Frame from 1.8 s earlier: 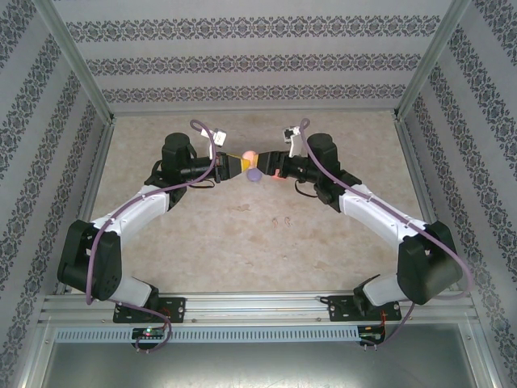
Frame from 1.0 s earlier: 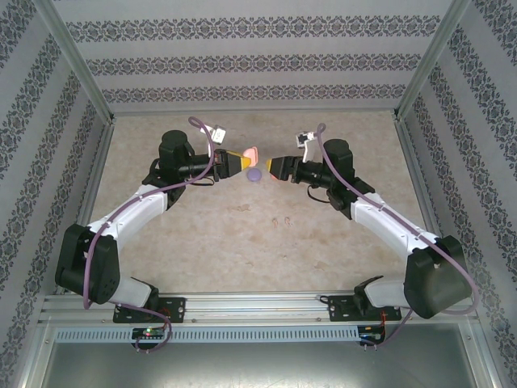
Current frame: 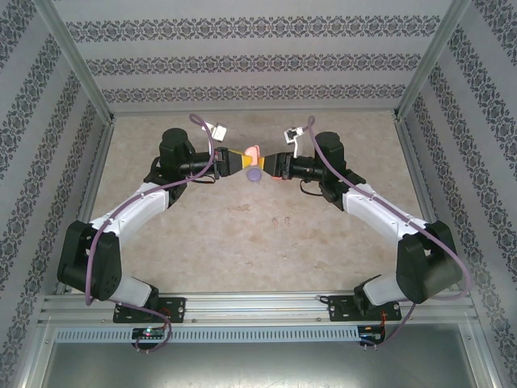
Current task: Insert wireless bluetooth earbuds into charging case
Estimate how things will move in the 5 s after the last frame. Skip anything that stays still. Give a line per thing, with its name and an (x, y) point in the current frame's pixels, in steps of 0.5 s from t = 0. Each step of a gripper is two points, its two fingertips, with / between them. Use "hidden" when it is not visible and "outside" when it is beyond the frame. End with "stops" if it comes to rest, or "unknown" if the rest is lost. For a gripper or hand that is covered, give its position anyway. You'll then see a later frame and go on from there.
round pink charging case: (252, 156) (252, 156) (252, 155) (254, 156) (258, 160) (262, 165) (265, 170) (261, 170) (258, 170) stops
robot's left gripper: (251, 158)/(252, 159) (251, 157)/(252, 159) (252, 157)/(252, 158) (251, 154)/(255, 158) (241, 152)/(253, 160) (242, 150)/(255, 163) (248, 162)/(258, 171) (253, 167)/(259, 173) (255, 169)/(259, 173) stops
robot's right gripper: (258, 161)/(263, 160) (257, 157)/(261, 156) (256, 156)/(258, 156) (258, 156)/(258, 156) (265, 162)/(265, 162) (269, 164)/(269, 163) (271, 167)/(271, 167) (266, 167)/(266, 166) (263, 166)/(263, 166) stops

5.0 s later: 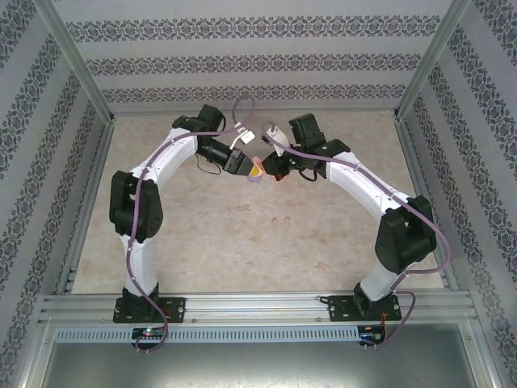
round pink charging case: (256, 168) (255, 167) (237, 147) (222, 132) (211, 129) (203, 127) (204, 126) (211, 130) (214, 130) (218, 132) (226, 136)
robot's left gripper: (257, 171)/(259, 173) (256, 171)/(257, 172) (238, 153)/(240, 154) (224, 134)/(227, 136) (214, 130)/(218, 133) (206, 129)/(210, 131) (207, 128)/(212, 130) (215, 132)/(219, 134) (218, 132)/(222, 134) (220, 133)/(224, 136) (226, 138)/(230, 142)
robot's right gripper: (261, 165)/(262, 164) (264, 162)/(269, 158) (281, 169)/(297, 162) (269, 187)/(287, 187) (260, 207)/(279, 207) (263, 213)/(278, 213) (265, 217)/(277, 217) (267, 218)/(277, 218) (270, 220)/(277, 220) (272, 220)/(275, 220) (273, 202)/(276, 202)

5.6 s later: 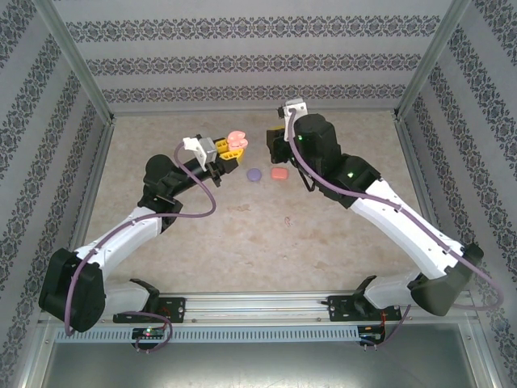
round pink charging case: (237, 141) (241, 137) (243, 137) (244, 137) (245, 137) (246, 137) (247, 138) (248, 138) (247, 136) stops
robot's left gripper: (240, 143)/(243, 148) (245, 139)/(249, 144) (248, 137)/(251, 142) (249, 137)/(252, 142) (250, 137)/(253, 143) (250, 138)/(254, 143) (251, 139)/(255, 144) (251, 138)/(255, 144) (252, 139)/(255, 144) (250, 136)/(254, 141) (250, 134)/(253, 138)
robot's right gripper: (269, 130)/(273, 129) (262, 120)/(266, 118) (251, 126)/(254, 123) (245, 128)/(248, 126) (246, 131)/(247, 130) (247, 133)/(248, 132) (251, 134)/(252, 133) (248, 136)/(249, 135) (248, 137)/(251, 136) (244, 139)/(255, 134) (239, 138)/(259, 133)

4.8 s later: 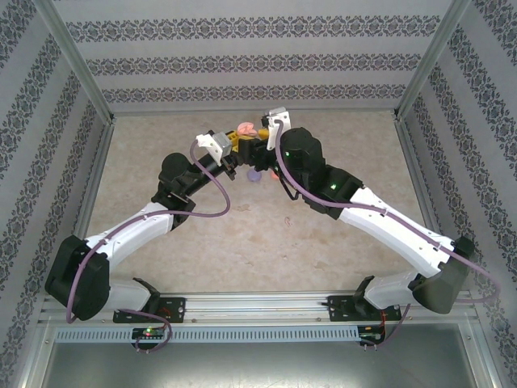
robot's right gripper: (241, 137)/(258, 132) (238, 136)/(260, 131) (250, 125)/(272, 124) (281, 125)/(282, 125) (269, 135)/(270, 135) (259, 142)/(259, 142) (251, 140)/(252, 140) (286, 148)/(289, 148) (285, 190)/(305, 191) (283, 213)/(297, 214) (281, 218)/(292, 218)

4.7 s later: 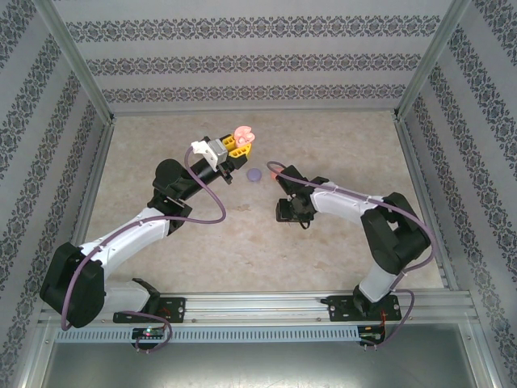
robot's right gripper: (282, 216)/(294, 217) (281, 217)/(291, 217) (282, 218)/(290, 218) (282, 219)/(288, 218) (281, 213)/(283, 213) (277, 165)/(280, 165) (275, 117)/(278, 118) (258, 124)/(261, 124) (258, 118)/(260, 118) (254, 126)/(256, 126) (255, 129)/(257, 128)

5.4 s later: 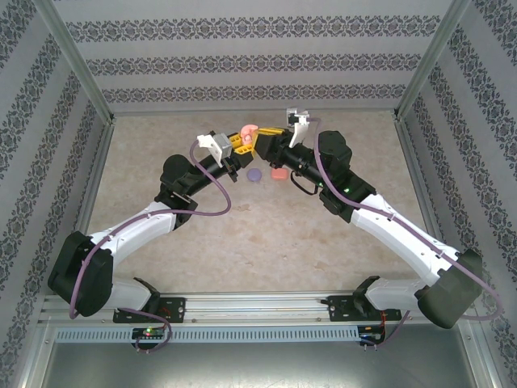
round pink charging case: (250, 135) (252, 133) (253, 134) (260, 148) (264, 156) (266, 162) (269, 170) (270, 173) (266, 167) hidden hidden
pink earbud: (247, 139) (249, 138) (250, 138) (257, 151) (261, 159) (263, 166) (266, 171) hidden hidden hidden hidden
pink earbud: hidden (258, 134) (258, 136) (265, 150) (269, 158) (271, 165) (274, 171) hidden hidden hidden hidden
robot's left gripper: (254, 137)/(257, 141) (255, 135)/(259, 140) (256, 136)/(259, 141) (263, 149)/(266, 154) (268, 164)/(270, 169) (269, 168)/(272, 173) (272, 172)/(274, 177) (273, 172)/(275, 177) (266, 165)/(269, 169) (244, 172)/(248, 173) (232, 172)/(236, 172)
robot's right gripper: (253, 133)/(259, 131) (274, 125)/(292, 122) (276, 129)/(294, 128) (277, 117)/(296, 120) (267, 121)/(285, 124) (262, 136)/(267, 137) (265, 152)/(267, 152) (285, 159)/(287, 159) (301, 180)/(307, 182) (309, 186)/(316, 188) (309, 184)/(316, 187)

